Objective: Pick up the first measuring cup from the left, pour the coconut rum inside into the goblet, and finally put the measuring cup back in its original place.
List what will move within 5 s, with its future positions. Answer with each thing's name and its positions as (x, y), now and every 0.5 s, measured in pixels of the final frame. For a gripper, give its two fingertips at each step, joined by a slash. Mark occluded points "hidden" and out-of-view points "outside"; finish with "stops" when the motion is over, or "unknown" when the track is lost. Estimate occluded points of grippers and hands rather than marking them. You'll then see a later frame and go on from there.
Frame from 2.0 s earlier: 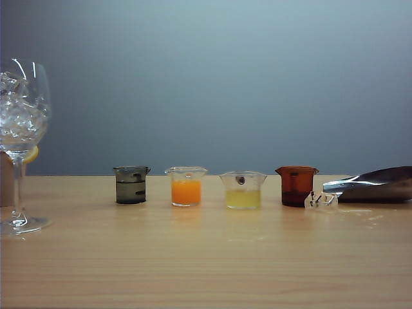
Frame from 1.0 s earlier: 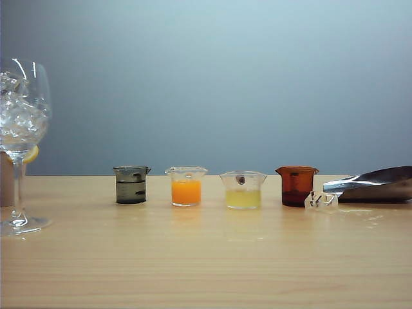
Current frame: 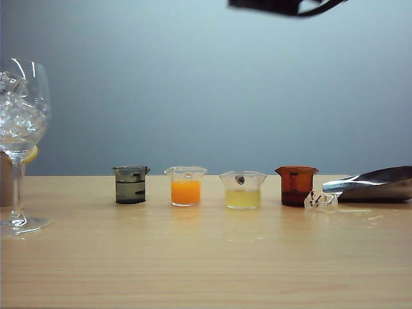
robot's right gripper: (228, 3)/(231, 4) (160, 97)/(163, 97) (126, 129)/(128, 129) (120, 171)/(156, 174) (109, 183)/(144, 186) (108, 191)/(143, 194) (112, 194)/(145, 197) (113, 194)/(146, 197) (111, 189)/(145, 191) (115, 192)/(149, 194) (114, 186)/(147, 189)

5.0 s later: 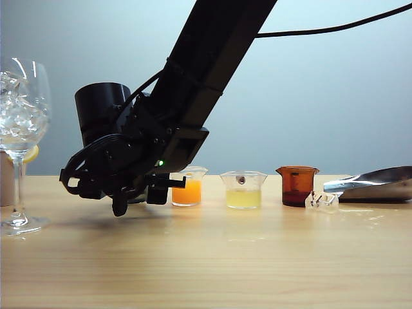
smoky gray measuring cup: (131, 184) (131, 184) (131, 184) (131, 184) (131, 184) (130, 184) (129, 184) (128, 184) (123, 183) (116, 181) (117, 170)
robot's right gripper: (114, 186)/(148, 189) (113, 189)/(146, 193) (113, 189)/(145, 193) (108, 189)/(151, 194) (107, 188)/(153, 193) (109, 188)/(155, 193) (103, 185)/(149, 190) (113, 187)/(153, 191) (112, 188)/(138, 190) (103, 189)/(130, 190) (105, 178)/(132, 178)

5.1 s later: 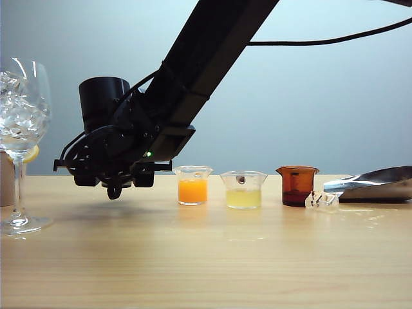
smoky gray measuring cup: (117, 167) (121, 154) (128, 129) (134, 76) (120, 39) (98, 39) (76, 38) (60, 37) (55, 40) (55, 40) (51, 40)
robot's right gripper: (105, 175)/(132, 175) (105, 160)/(132, 161) (116, 141)/(142, 143) (120, 84)/(145, 88) (98, 49)/(123, 56) (68, 52)/(93, 55) (56, 48)/(81, 50) (37, 51)/(61, 48) (36, 54)/(59, 48) (38, 58)/(57, 45) (33, 58)/(49, 42)

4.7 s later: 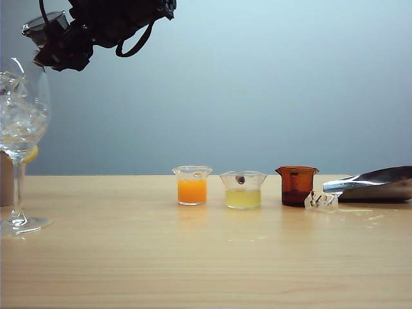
smoky gray measuring cup: (55, 41) (48, 40) (47, 39) (48, 38) (51, 37) (52, 36) (52, 34) (54, 33) (53, 32) (72, 31) (103, 39)
robot's right gripper: (39, 58)/(56, 45) (29, 57)/(44, 40) (32, 60)/(45, 40) (34, 61)/(44, 39) (39, 61)/(47, 37) (39, 59)/(45, 34) (40, 59)/(44, 32) (44, 59)/(45, 31) (42, 59)/(40, 30) (44, 59)/(49, 33) (105, 51)/(125, 44)

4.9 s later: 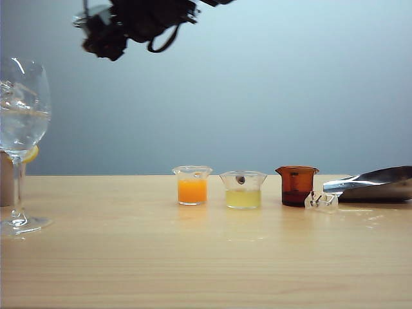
smoky gray measuring cup: (100, 30) (111, 73) (116, 110) (113, 138) (106, 151) (100, 159) (94, 167) (90, 176) (86, 187) (83, 191) (82, 192)
robot's right gripper: (88, 46)/(107, 36) (114, 80)/(136, 77) (101, 121)/(127, 117) (91, 156)/(119, 153) (88, 157)/(115, 154) (79, 164)/(107, 160) (76, 173)/(103, 169) (70, 188)/(97, 182) (64, 199)/(97, 192) (56, 198)/(105, 191) (54, 202)/(104, 197)

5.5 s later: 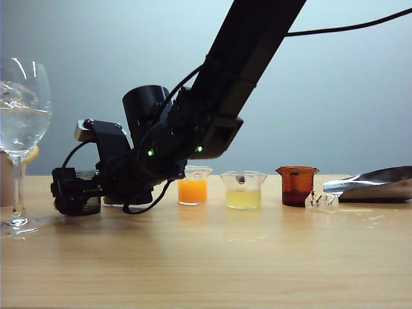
robot's right gripper: (54, 206)/(104, 202) (58, 198)/(109, 196) (85, 138)/(121, 144) outside/(145, 1) outside outside outside outside outside outside outside

